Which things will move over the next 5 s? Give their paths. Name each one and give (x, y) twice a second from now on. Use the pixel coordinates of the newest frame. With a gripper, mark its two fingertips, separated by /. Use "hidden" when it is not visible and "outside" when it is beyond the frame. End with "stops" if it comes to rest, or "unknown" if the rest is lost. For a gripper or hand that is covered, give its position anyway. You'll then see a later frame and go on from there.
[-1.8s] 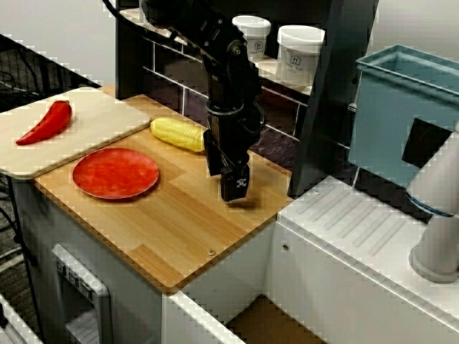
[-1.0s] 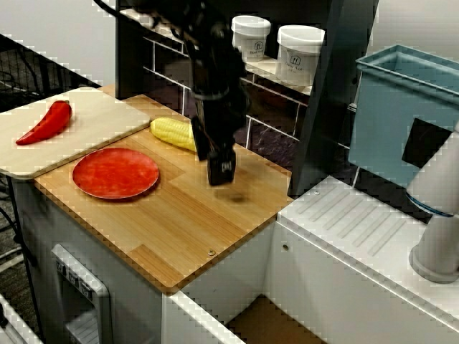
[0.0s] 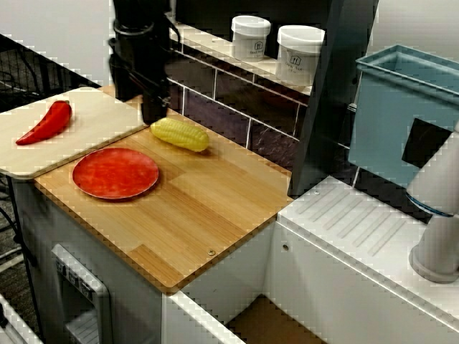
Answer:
red chili pepper: (48, 123) (48, 123) (48, 123) (48, 123) (48, 122) (48, 122) (47, 122) (47, 122) (50, 122) (68, 119) (101, 120)
black robot gripper: (153, 122)/(126, 99) (103, 111)/(74, 92) (89, 119)/(62, 100) (85, 125)/(60, 105) (82, 124)/(56, 107) (80, 123)/(54, 107) (69, 126)/(40, 110) (66, 130)/(40, 115) (67, 132)/(46, 118) (85, 130)/(67, 118) (116, 134)/(100, 119)

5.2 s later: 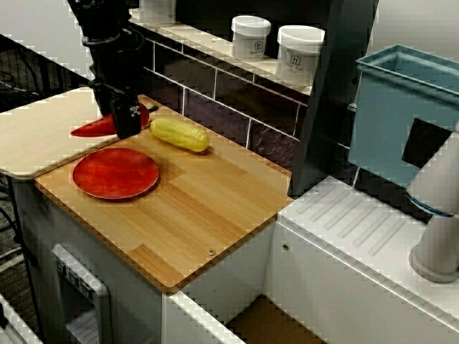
red chili pepper: (114, 121) (119, 136) (114, 146) (114, 159) (115, 163) stops
black robot gripper: (128, 136)/(114, 120) (132, 152)/(119, 134) (127, 162)/(114, 143) (123, 168)/(109, 149) (117, 167)/(102, 148) (127, 134)/(128, 115) (149, 136)/(156, 117) (156, 143)/(166, 118) (156, 144)/(168, 112) stops

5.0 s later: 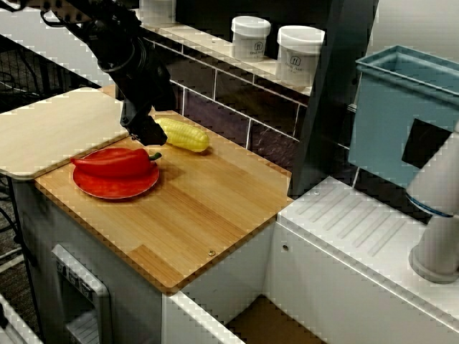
black robot gripper: (155, 144)/(166, 110) (172, 135)/(181, 105) (173, 136)/(182, 107) (174, 134)/(183, 106) (175, 133)/(184, 104) (176, 132)/(185, 105) (177, 133)/(186, 106) (175, 138)/(185, 112) (174, 144)/(184, 118) (173, 152)/(184, 125) (174, 152)/(183, 129)

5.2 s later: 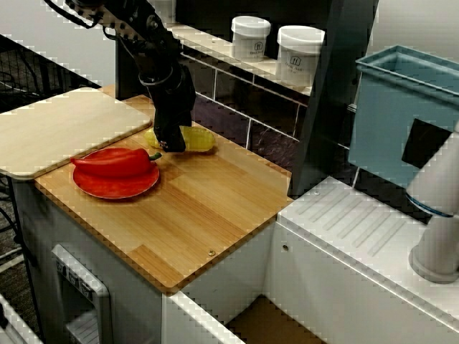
yellow corn cob: (180, 138) (179, 139) (177, 138) (174, 135) (170, 133) (168, 131) (170, 137) (173, 144) (181, 157) (192, 163) (198, 173)
black robot gripper: (175, 150)/(182, 130) (174, 151)/(181, 131) (172, 150)/(179, 130) (169, 147)/(176, 127) (167, 146)/(173, 125) (164, 144)/(170, 123) (165, 149)/(172, 128) (167, 157)/(175, 135) (176, 169)/(184, 146) (190, 176)/(192, 153) (202, 187)/(196, 163)

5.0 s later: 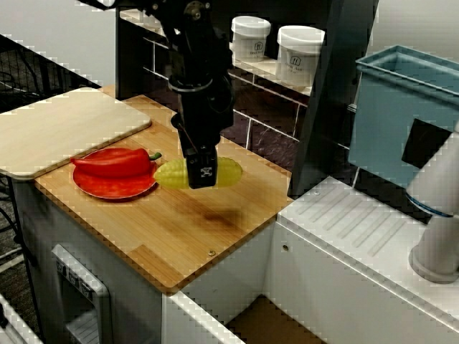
yellow corn cob: (198, 173) (204, 179) (196, 187) (190, 192) (184, 198) stops
black robot gripper: (202, 187)/(196, 163) (212, 193)/(198, 169) (205, 201)/(188, 178) (201, 203)/(181, 179) (196, 206)/(174, 180) (184, 186)/(158, 162) (163, 158)/(137, 138) (143, 150)/(121, 128) (138, 163)/(120, 141) (129, 173)/(115, 152) (122, 172)/(109, 152)

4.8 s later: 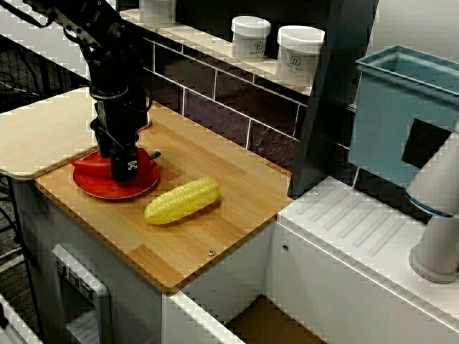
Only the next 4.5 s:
red chili pepper: (115, 164) (108, 144) (101, 124) (97, 115) (94, 114) (91, 116) (90, 118) (90, 118) (90, 120) (95, 123)
black robot gripper: (124, 180)/(112, 159) (118, 159)/(105, 141) (113, 139)/(99, 123) (109, 129)/(95, 114) (107, 126)/(92, 113) (105, 129)/(90, 114) (103, 130)/(87, 116) (105, 129)/(88, 115) (113, 133)/(87, 113) (117, 140)/(95, 117)

